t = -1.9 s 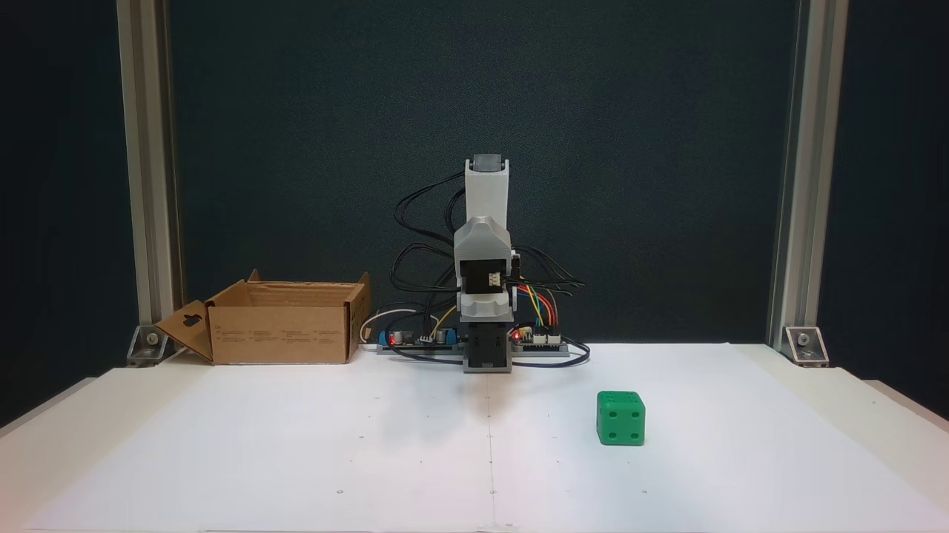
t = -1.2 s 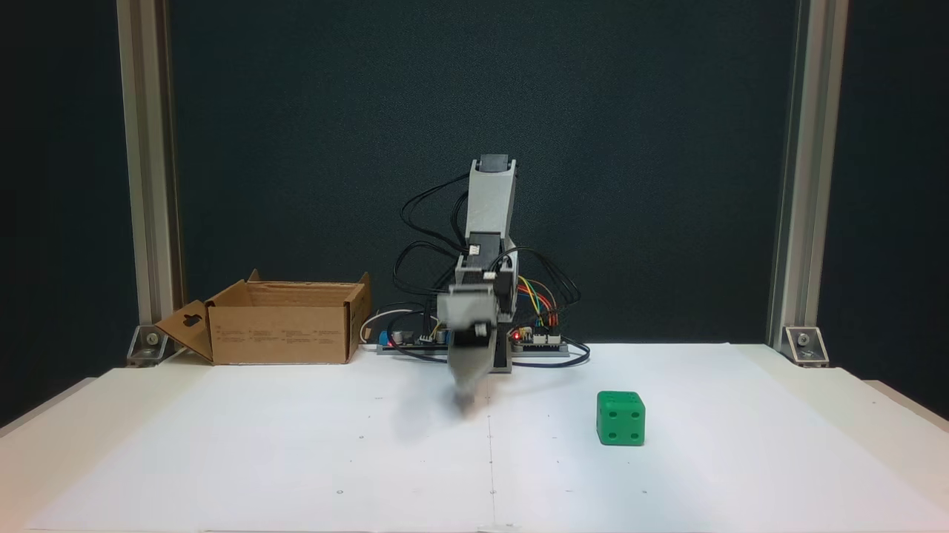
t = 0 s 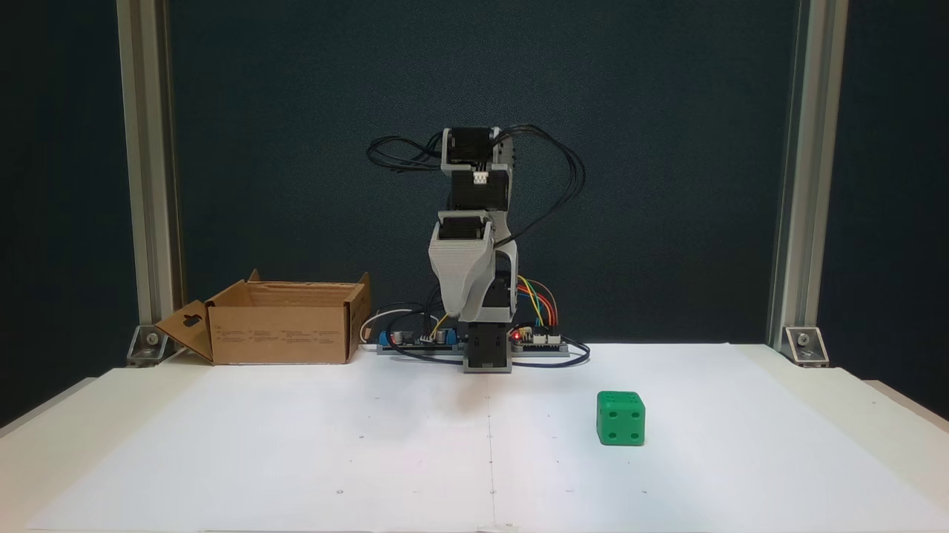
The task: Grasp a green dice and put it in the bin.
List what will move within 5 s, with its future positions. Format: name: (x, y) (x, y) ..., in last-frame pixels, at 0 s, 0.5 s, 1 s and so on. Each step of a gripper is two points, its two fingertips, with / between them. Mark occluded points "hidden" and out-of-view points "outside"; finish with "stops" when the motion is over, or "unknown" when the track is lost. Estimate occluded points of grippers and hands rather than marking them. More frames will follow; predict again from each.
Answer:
grey robot gripper: (454, 312)/(467, 317) (461, 287)/(476, 289) (476, 278)/(494, 284) (520, 292)/(526, 290) (586, 269)/(581, 264) (615, 283)/(608, 286) (618, 305)/(609, 302) (620, 327)/(609, 317) (618, 341)/(609, 329) (618, 362)/(609, 347) (615, 390)/(607, 371)

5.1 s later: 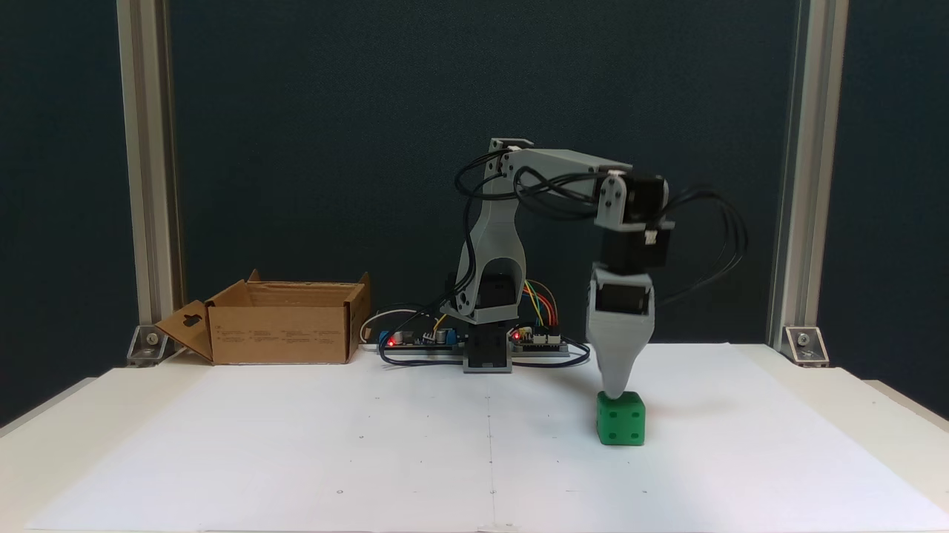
green dice: (620, 417) (620, 417) (620, 417) (619, 417) (619, 416) (610, 378) (576, 327) (512, 296) (417, 269) (289, 256) (267, 246)
grey robot gripper: (614, 395)/(607, 376) (614, 420)/(607, 398) (616, 435)/(607, 410) (618, 444)/(609, 418) (620, 443)/(610, 419) (610, 403)/(604, 384) (568, 350)/(574, 338) (491, 316)/(519, 308) (381, 289)/(434, 284) (254, 268)/(310, 274) (239, 255)/(288, 263)

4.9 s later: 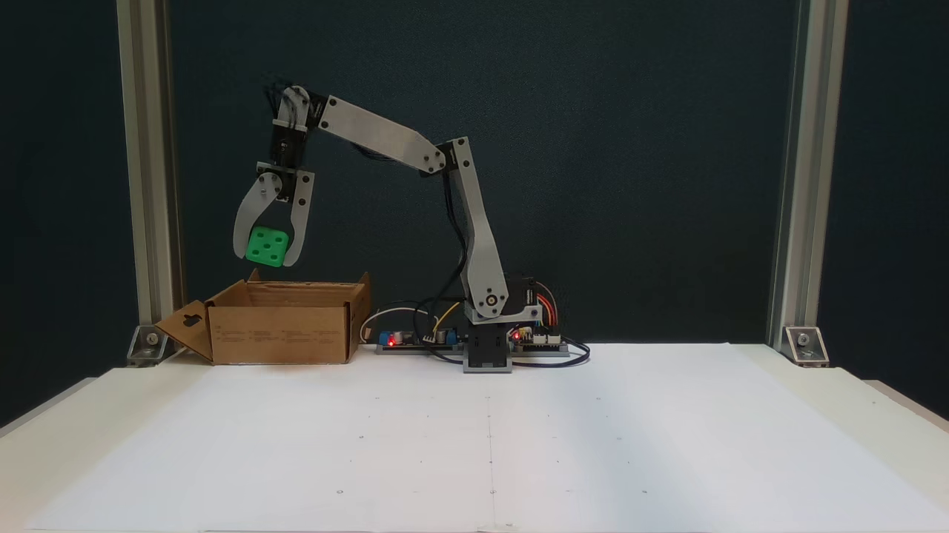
grey robot gripper: (240, 256)/(288, 264) (235, 248)/(289, 262) (230, 240)/(290, 260) (218, 222)/(286, 250) (258, 213)/(323, 251) (420, 212)/(440, 254) (492, 239)/(491, 271) (493, 291)/(491, 322) (491, 263)/(490, 327) (482, 297)/(481, 361) (482, 341)/(480, 402)

